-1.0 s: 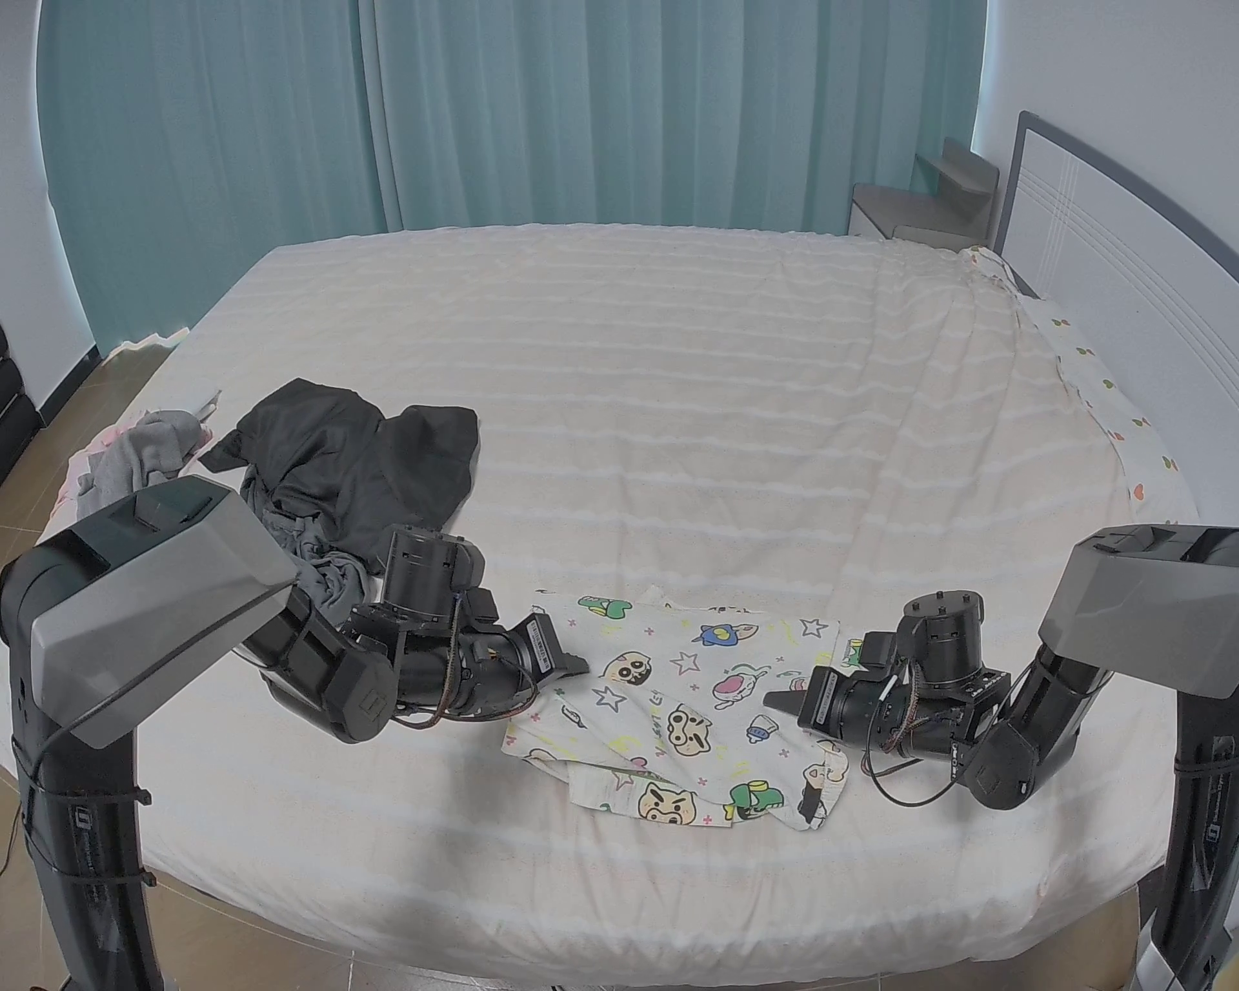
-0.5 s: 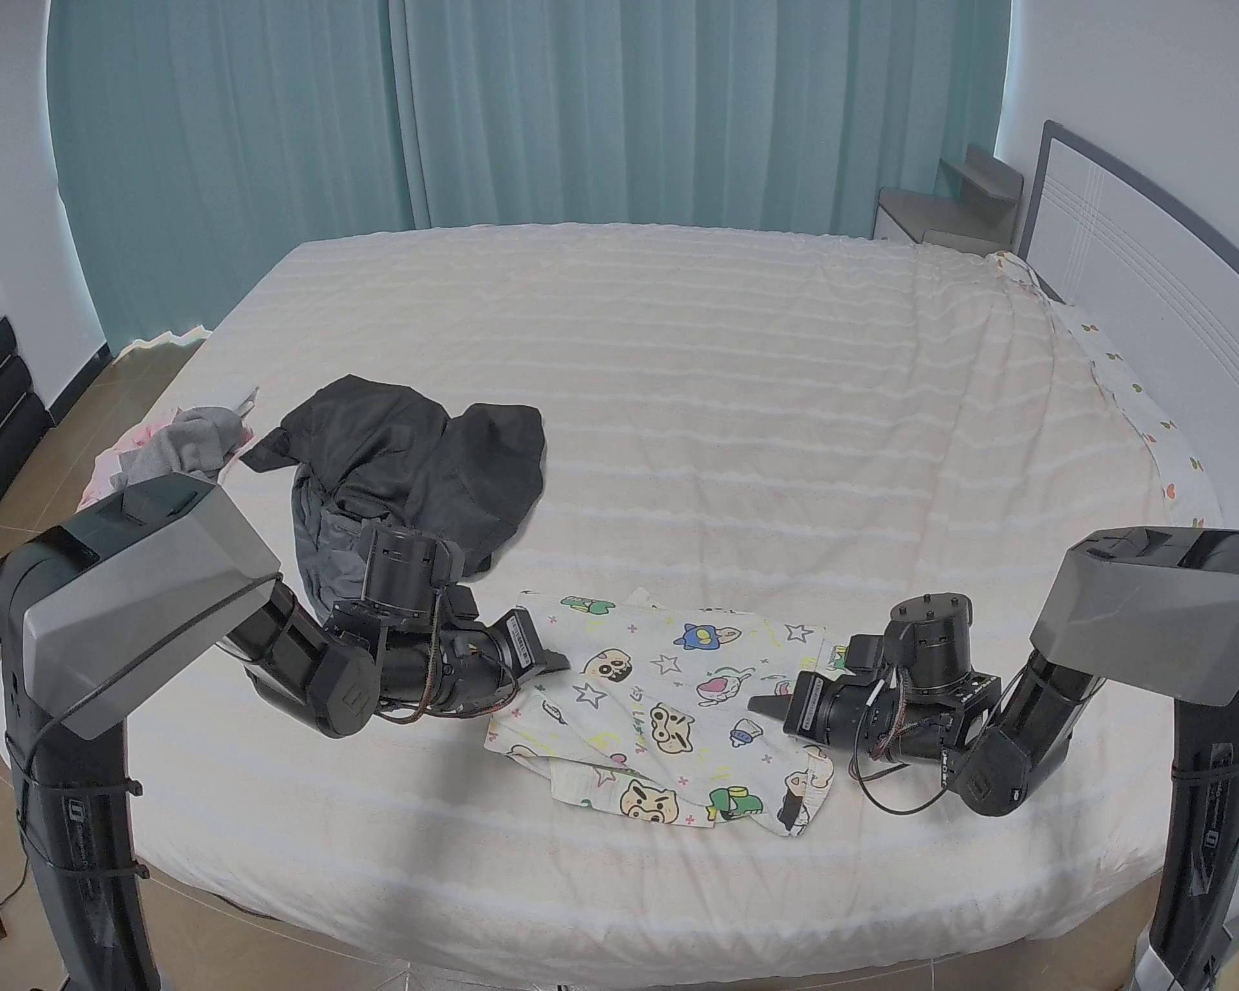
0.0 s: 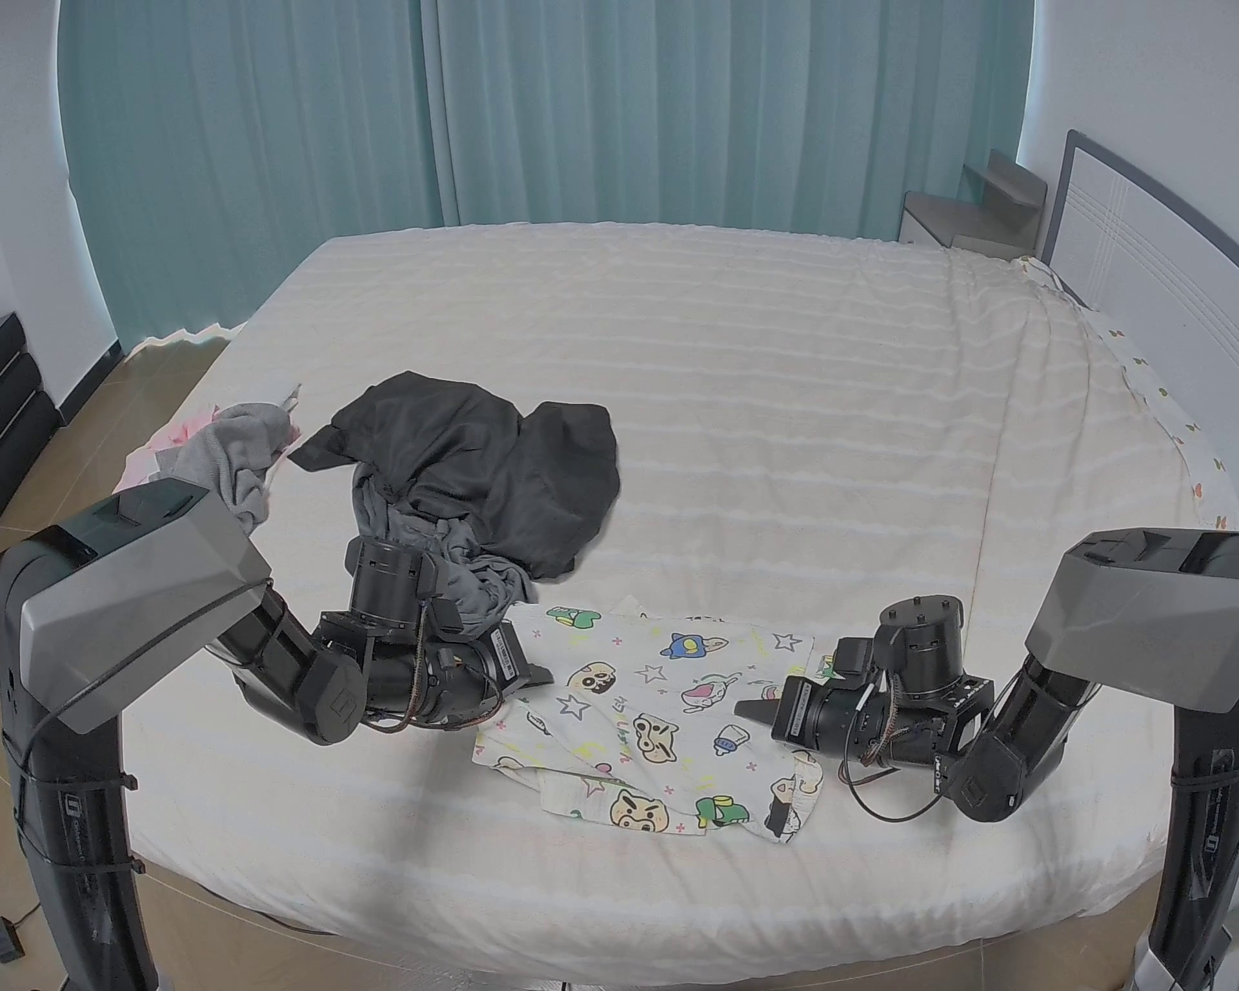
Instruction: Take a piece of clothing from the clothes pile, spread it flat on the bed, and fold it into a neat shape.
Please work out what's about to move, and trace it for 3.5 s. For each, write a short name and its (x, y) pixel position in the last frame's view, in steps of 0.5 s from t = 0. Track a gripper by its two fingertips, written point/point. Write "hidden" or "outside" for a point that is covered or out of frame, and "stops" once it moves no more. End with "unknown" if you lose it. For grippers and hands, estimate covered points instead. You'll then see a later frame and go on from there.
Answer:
robot's left gripper: (538, 673)/(542, 669) (534, 692)/(538, 689) (518, 721)/(562, 690) (454, 731)/(520, 686) (324, 668)/(378, 613) (155, 681)/(168, 660) (33, 777)/(92, 839) (75, 831)/(165, 882)
robot's right gripper: (738, 698)/(741, 699) (736, 703)/(739, 704) (726, 706)/(754, 717) (795, 678)/(853, 710) (990, 597)/(1030, 645) (1144, 652)/(1168, 677) (1162, 842)/(1222, 776) (1196, 803)/outside

